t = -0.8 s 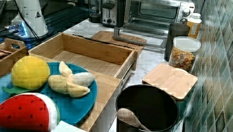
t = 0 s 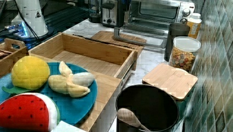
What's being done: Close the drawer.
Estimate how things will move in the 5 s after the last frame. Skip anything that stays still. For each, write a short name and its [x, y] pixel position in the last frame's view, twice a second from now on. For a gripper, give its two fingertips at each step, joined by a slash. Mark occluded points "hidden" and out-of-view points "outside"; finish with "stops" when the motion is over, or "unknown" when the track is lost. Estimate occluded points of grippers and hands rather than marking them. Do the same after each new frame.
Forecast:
wooden drawer: [87, 58] [87, 58] [87, 58] [87, 58] [87, 58] [85, 60] [82, 62] [76, 66] [61, 77] [53, 84] [53, 84]
black robot gripper: [126, 11]/[127, 11] [119, 20]/[121, 20] [113, 29]/[115, 29] [109, 37]/[111, 37] [109, 41]/[111, 42] [107, 44]/[109, 45] [104, 47]/[106, 47] [99, 51]/[101, 51] [88, 61]/[91, 62] [80, 69]/[83, 70] [80, 69]/[83, 70]

